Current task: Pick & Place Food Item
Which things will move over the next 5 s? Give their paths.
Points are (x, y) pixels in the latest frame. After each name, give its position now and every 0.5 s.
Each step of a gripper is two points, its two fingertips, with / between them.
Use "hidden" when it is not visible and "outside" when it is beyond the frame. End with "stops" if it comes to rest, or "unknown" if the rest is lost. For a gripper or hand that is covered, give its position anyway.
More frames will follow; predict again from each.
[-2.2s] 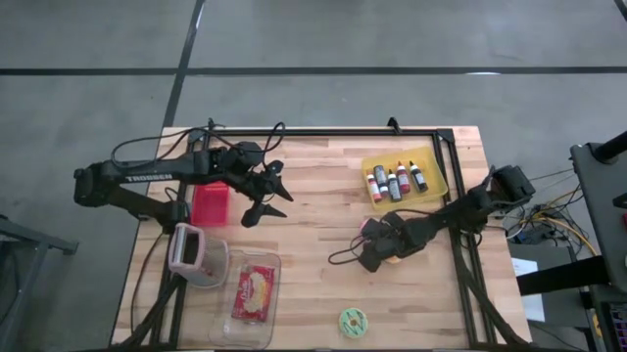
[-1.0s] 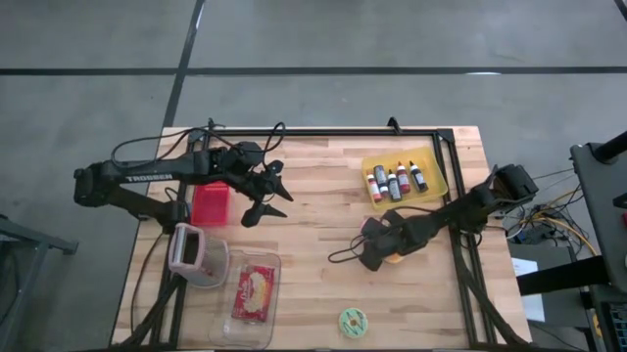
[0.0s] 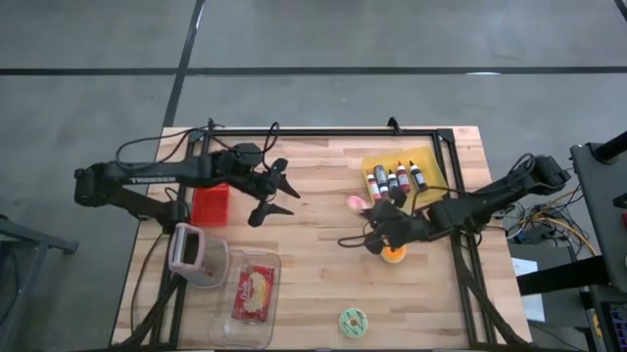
pink frosted donut: (359, 205) (338, 214) (328, 215) (320, 210) (312, 204) stops
robot's left gripper: (299, 198)/(293, 214) (303, 198)/(298, 214) (306, 194)/(301, 211) (307, 193)/(302, 210) (307, 193)/(302, 210) (308, 192)/(303, 209) (312, 192)/(306, 209) (310, 197)/(308, 205) stops
robot's right gripper: (361, 213)/(362, 211) (346, 222)/(346, 220) (337, 222)/(337, 220) (325, 218)/(325, 216) (322, 213)/(322, 211) (321, 212)/(321, 210) (321, 212)/(321, 210) (321, 212)/(321, 210) (321, 212)/(321, 210) (321, 216)/(321, 206) (321, 220)/(322, 202)

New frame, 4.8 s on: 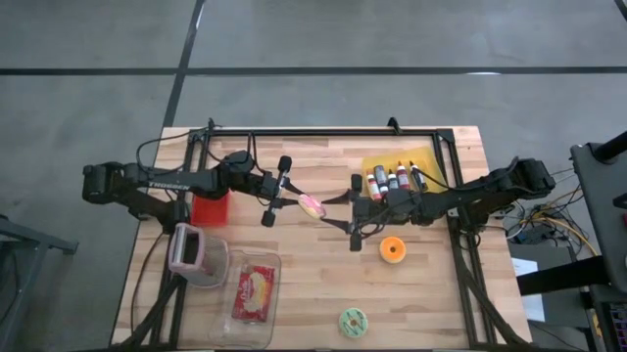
pink frosted donut: (312, 206) (312, 206) (312, 206) (291, 183) (263, 161) hidden hidden hidden hidden hidden hidden
robot's left gripper: (310, 198)/(308, 204) (309, 199)/(308, 204) (309, 198)/(308, 203) (294, 185)/(293, 190) (250, 146)/(253, 150) (214, 161)/(218, 165) (205, 179)/(208, 182) (209, 193)/(212, 197) stops

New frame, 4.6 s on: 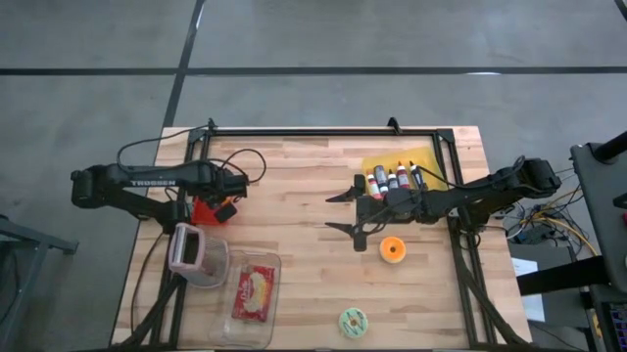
robot's left gripper: (211, 193)/(214, 197) (211, 193)/(214, 197) (212, 193)/(216, 198) (211, 191)/(218, 199) (210, 189)/(219, 200) (212, 188)/(220, 199) (242, 174)/(249, 186) (266, 166)/(272, 180) (290, 178)/(290, 194) (296, 179)/(295, 195) (298, 178)/(298, 194)
robot's right gripper: (325, 223)/(326, 201) (325, 223)/(326, 201) (325, 223)/(326, 201) (325, 223)/(326, 201) (325, 223)/(326, 201) (325, 223)/(326, 201) (325, 223)/(326, 201) (325, 224)/(326, 201) (325, 224)/(326, 201) (324, 222)/(326, 202) (349, 231)/(358, 223)

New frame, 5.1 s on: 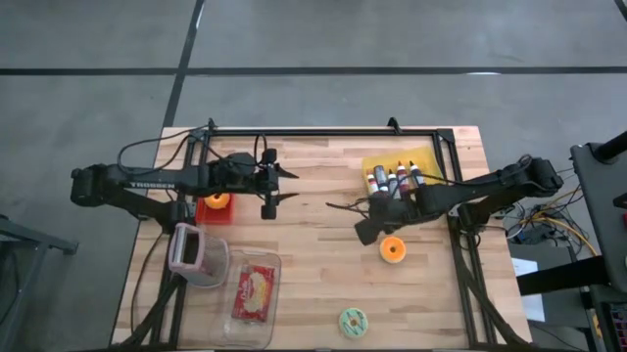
orange donut: (393, 249) (393, 249) (393, 249) (393, 249) (393, 251) (393, 251) (391, 251) (381, 238) (365, 208) (348, 211) (316, 236)
robot's right gripper: (358, 232)/(370, 226) (376, 250)/(390, 246) (382, 250)/(397, 247) (378, 255)/(392, 252) (378, 257)/(392, 254) (381, 257)/(390, 255) (382, 257)/(389, 256) (363, 252)/(369, 249) (344, 211)/(350, 205) (342, 219)/(346, 213) (317, 250)/(317, 242)

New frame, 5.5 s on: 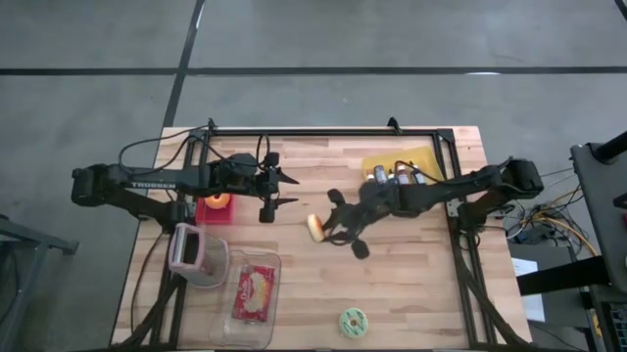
orange donut: (315, 229) (317, 224) (318, 219) stops
robot's left gripper: (299, 184)/(298, 200) (302, 182)/(300, 198) (303, 181)/(301, 197) (306, 191)/(301, 208) (317, 192)/(313, 209) (318, 195)/(313, 211) (315, 205)/(308, 220) (316, 198)/(311, 214) (317, 197)/(312, 212) (315, 201)/(313, 208) (313, 207)/(313, 208)
robot's right gripper: (319, 241)/(316, 234) (329, 244)/(325, 237) (326, 239)/(323, 232) (324, 229)/(320, 222) stops

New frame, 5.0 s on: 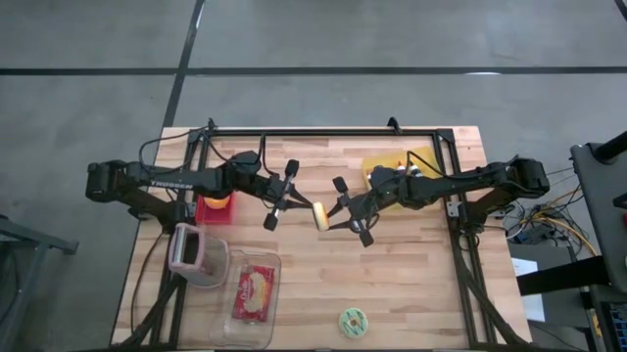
robot's left gripper: (313, 207)/(313, 208) (313, 208)/(313, 208) (314, 206)/(312, 211) (315, 203)/(310, 216) (316, 203)/(310, 218) (318, 190)/(315, 206) (317, 196)/(313, 211) (315, 204)/(308, 219) (320, 200)/(315, 216) stops

